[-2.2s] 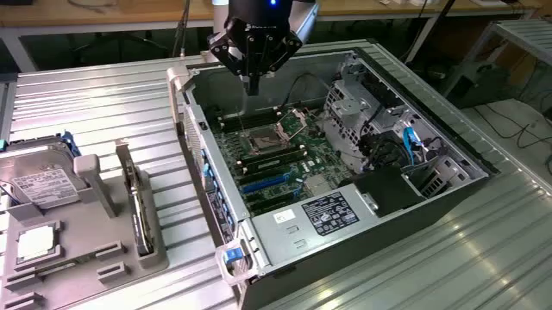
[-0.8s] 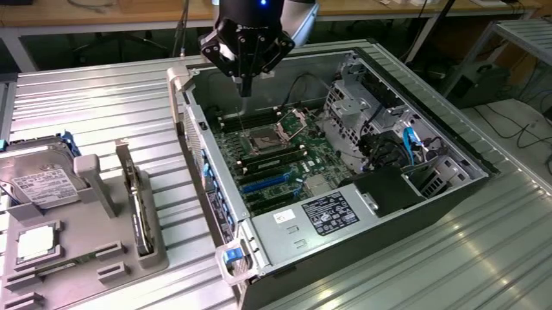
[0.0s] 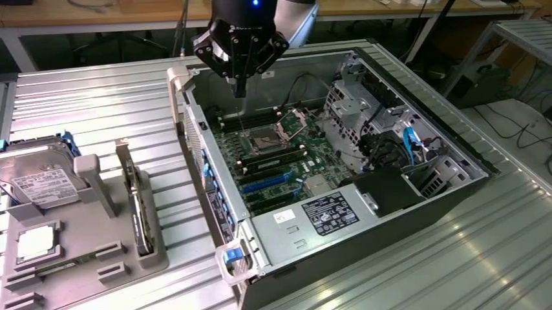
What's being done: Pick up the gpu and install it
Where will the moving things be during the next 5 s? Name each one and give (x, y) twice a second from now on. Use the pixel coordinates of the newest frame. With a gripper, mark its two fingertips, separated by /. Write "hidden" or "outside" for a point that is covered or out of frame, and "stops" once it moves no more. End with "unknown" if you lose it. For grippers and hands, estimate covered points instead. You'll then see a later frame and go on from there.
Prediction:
gripper: (240, 93)/(240, 93) (237, 94)/(236, 94) (233, 95)/(233, 95) (230, 95)/(230, 95) (226, 96)/(226, 96) (223, 98)/(222, 98) (220, 100)/(220, 100) (218, 104)/(217, 104) (213, 107)/(212, 107) (206, 109)/(205, 110) (199, 112)/(199, 112)

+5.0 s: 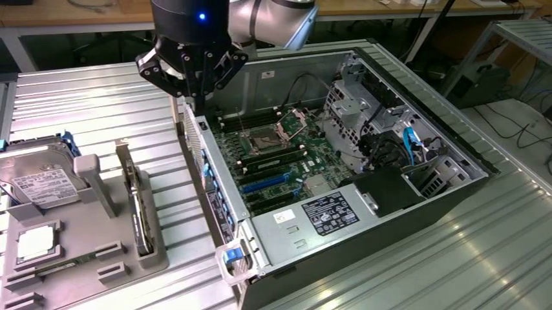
gripper: (199, 112)/(199, 112) (192, 114)/(192, 114) (183, 117)/(182, 117) (175, 120)/(175, 121) (169, 124)/(169, 124) (162, 127)/(161, 127) (154, 128)/(154, 128) (146, 130)/(146, 130) (137, 132)/(136, 132) (130, 134)/(130, 134) (120, 138)/(119, 138)

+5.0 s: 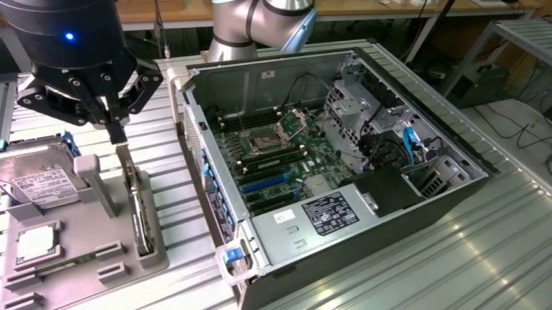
gripper: (120, 138)/(119, 138) (113, 142)/(113, 142) (104, 145)/(103, 145) (99, 147)/(98, 147) (99, 147)/(98, 147) (99, 147)/(98, 147) (101, 147)/(96, 148) (116, 142)/(79, 151) (119, 142)/(77, 152) (120, 144)/(79, 155) (122, 148)/(81, 159)

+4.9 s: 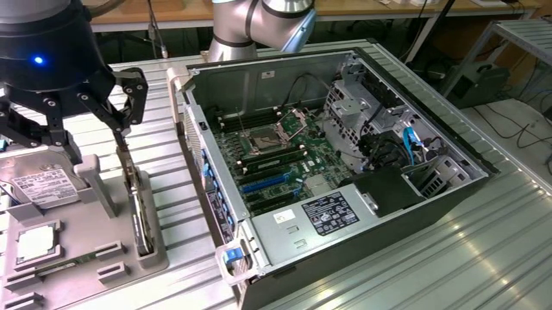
gripper: (122, 147)/(81, 158) (123, 150)/(83, 160) (124, 152)/(84, 163) (126, 155)/(87, 166) (131, 160)/(93, 171) (132, 164)/(95, 174) (134, 167)/(98, 178) (135, 169)/(99, 179) (136, 170)/(100, 181) (136, 172)/(101, 182) (141, 171)/(96, 185)

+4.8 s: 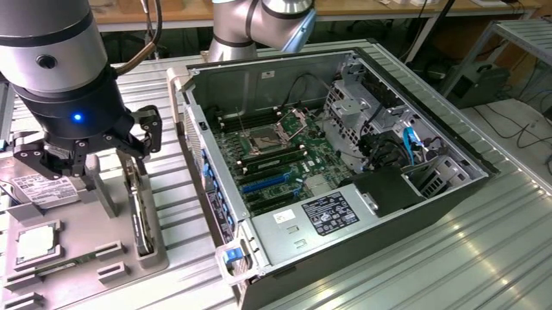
gripper: (139, 172)/(98, 184) (142, 172)/(96, 186) (142, 174)/(97, 188) (143, 177)/(99, 191) (145, 180)/(101, 194) (147, 182)/(104, 196) (148, 185)/(106, 198) (149, 186)/(107, 200) (150, 189)/(110, 202) (152, 192)/(112, 205) (153, 196)/(113, 209)

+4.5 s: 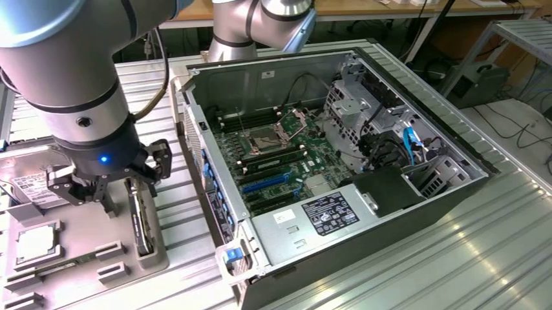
gripper: (152, 192)/(112, 205) (153, 196)/(113, 209) (155, 199)/(116, 212) (158, 201)/(119, 213) (160, 203)/(122, 216) (161, 205)/(123, 217) (161, 206)/(123, 219) (161, 206)/(124, 219) (161, 206)/(124, 219) (156, 209)/(130, 218) (152, 211)/(135, 216)

